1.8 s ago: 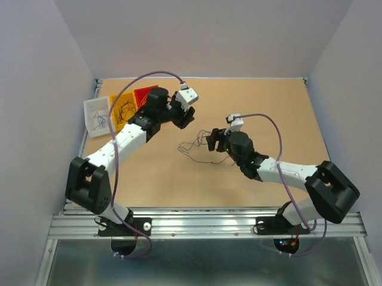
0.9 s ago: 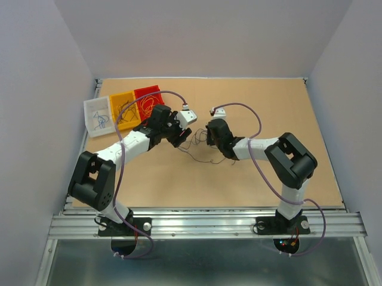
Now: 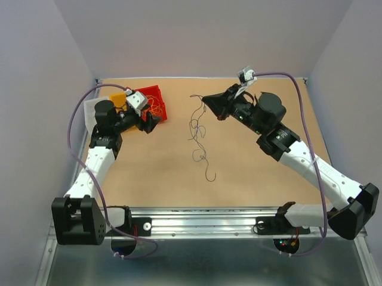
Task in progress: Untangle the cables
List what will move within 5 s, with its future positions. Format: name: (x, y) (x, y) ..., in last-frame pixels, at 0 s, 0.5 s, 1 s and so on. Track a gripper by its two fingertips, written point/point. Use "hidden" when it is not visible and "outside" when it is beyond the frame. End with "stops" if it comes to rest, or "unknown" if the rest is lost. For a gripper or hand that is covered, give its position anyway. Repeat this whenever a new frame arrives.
dark cable: (199, 132) (185, 136) (184, 135) (182, 135) (178, 126) (152, 86) (122, 46) (118, 47) (109, 55) (118, 77) (123, 97)
blue cable: (198, 141) (183, 164) (186, 168) (189, 172) stops
robot's left gripper: (151, 106)/(162, 117) (163, 106)/(172, 127) (179, 102)/(185, 124) (172, 90)/(182, 106) (180, 97)/(180, 97) (134, 38)/(134, 38) (106, 3)/(106, 3) (100, 10)/(100, 10) (89, 8)/(89, 8) (106, 42)/(106, 42) (117, 77)/(117, 77)
robot's right gripper: (202, 98)/(202, 98) (186, 95)/(186, 95) (182, 97)/(182, 97) (180, 99)/(180, 99) (180, 101)/(181, 99) (185, 120)/(196, 108) (180, 139)/(191, 131) (184, 138)/(196, 130) stops

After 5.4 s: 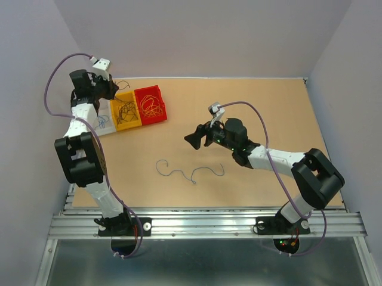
dark cable: (125, 104) (127, 110) (127, 110) (128, 110) (128, 110) (135, 111) (148, 115) (151, 119) stops
blue cable: (189, 172) (189, 172) (189, 172) (189, 172) (189, 172) (189, 172) (189, 172) (189, 172) (189, 172) (189, 172) (176, 161)
white bin: (100, 117) (100, 117) (100, 117) (101, 116) (102, 116) (109, 117) (123, 120) (128, 125) stops
yellow bin: (125, 110) (125, 110) (126, 110) (127, 110) (128, 110) (134, 111) (149, 116) (153, 117) stops
red bin: (150, 105) (150, 105) (151, 105) (152, 105) (153, 104) (159, 106) (175, 111) stops
robot's left gripper: (118, 87)/(118, 87) (129, 101)/(129, 101) (123, 111)/(123, 111) (116, 97)/(124, 101) (108, 92)/(118, 96) (129, 109)/(139, 114) (158, 126)/(166, 132) (176, 136)/(184, 150) (186, 159)/(187, 176) (192, 181)/(191, 186) (181, 157)/(181, 157)
robot's right gripper: (184, 138)/(195, 129) (185, 139)/(196, 131) (185, 139)/(197, 131) (175, 128)/(187, 123) (163, 112)/(174, 109) (171, 107)/(172, 107) (189, 115)/(193, 114) (198, 109)/(214, 108) (218, 108)/(235, 109) (221, 109)/(238, 110) (219, 112)/(235, 112)

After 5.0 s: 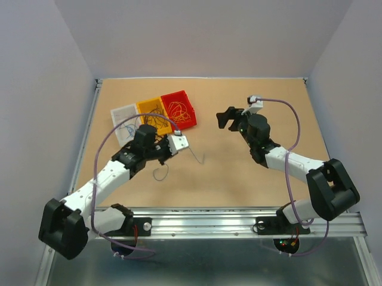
blue cable: (175, 160) (124, 137) (108, 120) (111, 115) (117, 113) (122, 112) (129, 125) (127, 122) (125, 110) (128, 121) (129, 124)
robot's left gripper: (179, 153)/(179, 153) (132, 118)/(132, 118) (108, 98)/(108, 98) (108, 91)/(108, 91) (112, 90)/(112, 90) (121, 90)/(121, 90) (128, 108)/(128, 108) (126, 102)/(126, 102) (123, 89)/(123, 89) (126, 106)/(126, 106) (133, 122)/(133, 122)
robot's right gripper: (218, 113)/(234, 113) (212, 119)/(226, 117) (168, 122)/(176, 117) (150, 127)/(156, 125) (143, 125)/(149, 123) (146, 122)/(146, 122) (152, 115)/(152, 115) (159, 115)/(159, 115) (165, 113)/(165, 113) (154, 111)/(154, 111) (149, 122)/(149, 122)

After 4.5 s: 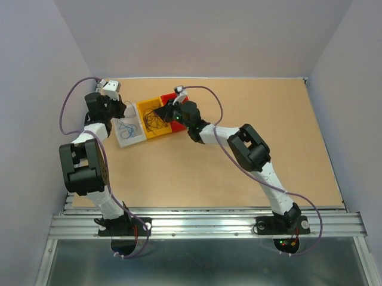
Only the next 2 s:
robot's left gripper: (126, 106)/(126, 106) (133, 122)/(133, 122) (125, 115)/(131, 117) (115, 108)/(133, 112) (106, 131)/(129, 134)
robot's right gripper: (154, 111)/(154, 111) (149, 122)/(149, 122) (151, 121)/(154, 120) (157, 120)/(173, 114) (220, 144)/(239, 140)

